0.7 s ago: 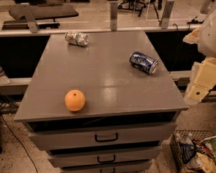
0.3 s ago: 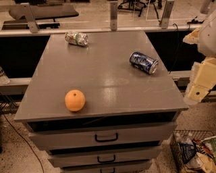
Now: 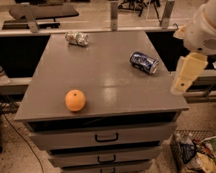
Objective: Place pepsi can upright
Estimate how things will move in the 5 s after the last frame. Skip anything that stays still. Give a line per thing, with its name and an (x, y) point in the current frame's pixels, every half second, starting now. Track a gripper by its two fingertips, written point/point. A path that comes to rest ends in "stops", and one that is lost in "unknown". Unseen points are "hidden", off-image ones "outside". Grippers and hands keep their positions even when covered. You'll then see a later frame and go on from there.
blue pepsi can: (144, 63) (144, 63) (144, 63) (144, 63) (144, 63) (144, 64) (146, 59) (145, 51) (144, 47) (144, 47) (142, 53)
robot gripper: (176, 92)/(174, 35) (154, 76)/(159, 36) (142, 71)/(149, 41) (133, 71)/(141, 47) (130, 71)/(138, 52) (130, 70)/(137, 56) (132, 63)/(137, 52) (131, 53)/(135, 43) (132, 47)/(137, 36) (133, 46)/(140, 34) (133, 51)/(141, 40)

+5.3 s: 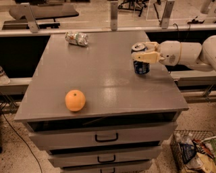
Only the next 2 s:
blue pepsi can: (141, 58) (140, 60) (141, 62) (140, 64) (140, 64)
robot gripper: (133, 56)/(140, 45) (133, 59)/(141, 47) (134, 62)/(141, 48) (140, 70)/(145, 50) (156, 81)/(157, 48)

